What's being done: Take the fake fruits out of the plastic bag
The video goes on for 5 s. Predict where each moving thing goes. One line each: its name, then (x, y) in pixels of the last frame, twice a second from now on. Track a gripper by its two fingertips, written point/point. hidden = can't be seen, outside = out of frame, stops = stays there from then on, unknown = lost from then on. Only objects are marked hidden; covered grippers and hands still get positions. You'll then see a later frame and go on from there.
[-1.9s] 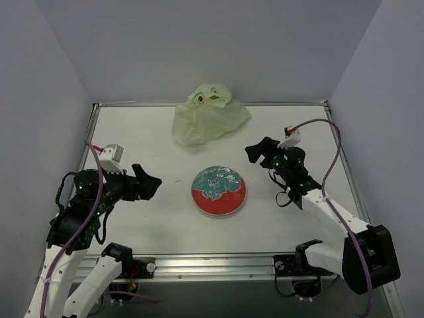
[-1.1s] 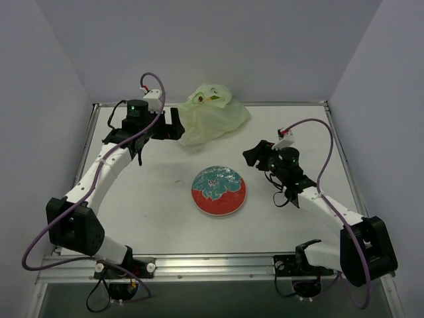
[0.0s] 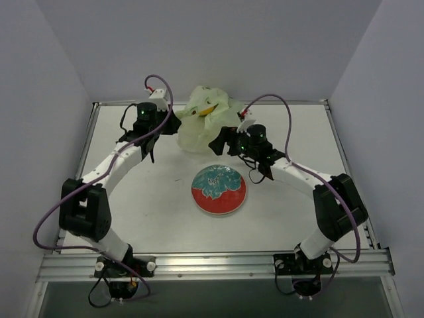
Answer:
pale green plastic bag: (208, 121) (206, 136) (216, 133) (219, 135) (221, 135) (220, 135) (215, 134) stops
green grape bunch: hidden (212, 133) (216, 140) hidden hidden hidden hidden hidden (214, 134) (210, 143) (217, 173)
round orange fruit: (207, 112) (197, 132) hidden hidden hidden hidden hidden hidden hidden hidden hidden
robot's left gripper: (181, 124)/(181, 124) (179, 149)/(179, 149) (182, 163)/(182, 163) (188, 158)/(188, 158) (190, 161)/(190, 161) (189, 162)/(189, 162) (190, 164)/(190, 164) (190, 168)/(190, 168) (190, 168)/(190, 168) (189, 166)/(189, 166) (188, 165)/(188, 165)
robot's right gripper: (209, 146)/(224, 144) (223, 141)/(224, 141) (263, 124)/(264, 124) (250, 127)/(271, 129) (225, 150)/(225, 150) (211, 148)/(213, 148) (210, 131)/(222, 131) (208, 132)/(217, 131) (214, 128)/(214, 128) (208, 132)/(208, 132) (214, 163)/(214, 163)

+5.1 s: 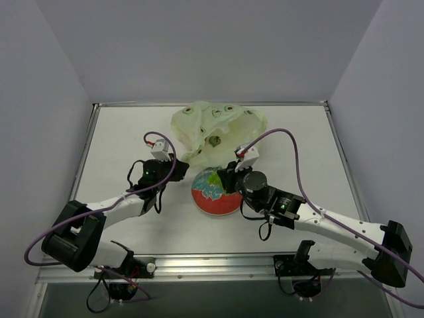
pale green plastic bag: (215, 132) (215, 132) (215, 132) (215, 132) (212, 134) (206, 134) stops
green grape bunch: (219, 181) (215, 197) (212, 199) stops
round orange fruit: hidden (198, 136) (198, 136) (198, 136) (197, 136) (193, 135) (195, 134) (204, 140) (214, 169) (208, 174) (210, 176)
robot's left gripper: (188, 164)/(188, 164) (187, 163)/(187, 163) (186, 163)/(186, 163) (179, 164)/(179, 164) stops
robot's right gripper: (218, 171)/(218, 171) (211, 191)/(212, 191) (202, 187)/(218, 182) (209, 149)/(210, 149) (189, 135)/(207, 139) (182, 126)/(200, 131) (189, 131)/(201, 133) (196, 143)/(210, 143) (208, 173)/(222, 172) (199, 174)/(213, 171) (200, 175)/(219, 172)

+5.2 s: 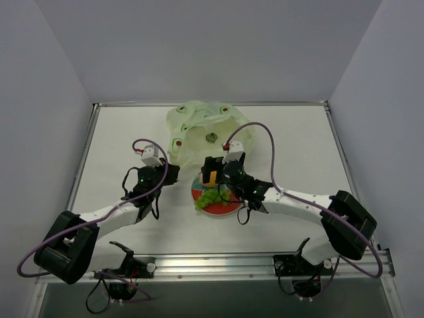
robot's left gripper: (178, 167)/(178, 167) (179, 167)/(179, 167) (164, 152)/(173, 149) (145, 123)/(152, 114) (155, 129)/(158, 115) (167, 125)/(171, 110) (173, 116)/(176, 104) (179, 112)/(179, 112) (191, 88)/(191, 88) (188, 95)/(188, 95) (189, 82)/(189, 82)
robot's right gripper: (202, 168)/(223, 165) (224, 154)/(229, 154) (206, 151)/(212, 151) (221, 143)/(226, 143) (218, 147)/(224, 147) (211, 155)/(216, 154) (211, 157)/(217, 155) (212, 156)/(218, 154) (217, 152)/(224, 151) (219, 157)/(226, 156) (216, 157)/(223, 157)

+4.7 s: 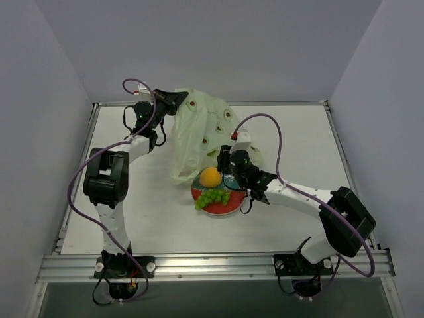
robot's left gripper: (188, 92)/(188, 92) (188, 85)/(188, 85) (165, 107)/(174, 94) (153, 160)/(174, 156) (180, 182)/(202, 190) (187, 174)/(208, 184) (194, 176)/(194, 176) (182, 170)/(182, 170) (194, 170)/(209, 174) (197, 167)/(201, 167) (193, 152)/(193, 152)
robot's right gripper: (218, 158)/(225, 157) (218, 157)/(225, 157) (210, 147)/(223, 150) (209, 142)/(223, 148) (210, 141)/(223, 149) (211, 142)/(222, 148) (212, 138)/(224, 143) (210, 140)/(223, 146) (209, 141)/(220, 147) (210, 149)/(221, 154) (206, 137)/(220, 144)

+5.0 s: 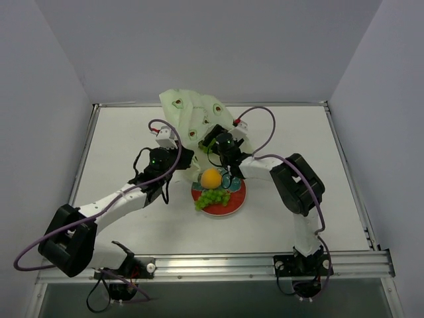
pale green plastic bag: (203, 131) (196, 132) (197, 133) (197, 133) (197, 133) (197, 133) (198, 133) (198, 133) (191, 132) stops
green starfruit: (208, 145) (206, 141) (209, 142) (222, 153) (230, 174) (229, 182) stops
robot's right gripper: (206, 137)/(220, 144) (204, 139)/(215, 145) (207, 142)/(214, 144) (216, 157)/(224, 156) (228, 181)/(235, 179) (222, 182)/(238, 179) (219, 156)/(221, 156) (199, 144)/(211, 147) (194, 123)/(210, 132) (201, 128)/(204, 130) (218, 135)/(220, 136)

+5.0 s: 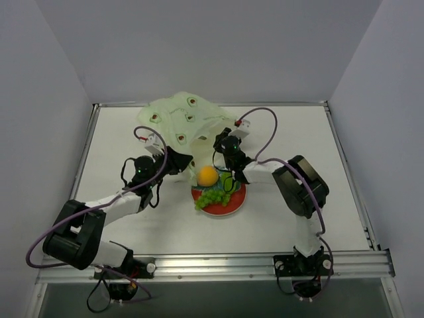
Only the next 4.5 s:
pale green plastic bag: (189, 131) (189, 123) (188, 132) (189, 132) (190, 132) (194, 131) (196, 131) (204, 135) (203, 136) (204, 138)
robot's left gripper: (188, 156)/(191, 156) (149, 115)/(169, 107) (129, 105)/(145, 93) (145, 99)/(156, 90) (162, 105)/(167, 94) (172, 92)/(174, 81) (179, 88)/(179, 88) (208, 75)/(208, 75) (192, 89)/(201, 83) (186, 105)/(199, 102)
robot's right gripper: (218, 136)/(220, 137) (217, 135)/(220, 136) (212, 135)/(216, 136) (198, 149)/(203, 149) (197, 156)/(201, 155) (197, 155)/(202, 155) (207, 149)/(211, 149) (219, 149)/(224, 149) (224, 150)/(229, 150) (224, 150)/(229, 150)

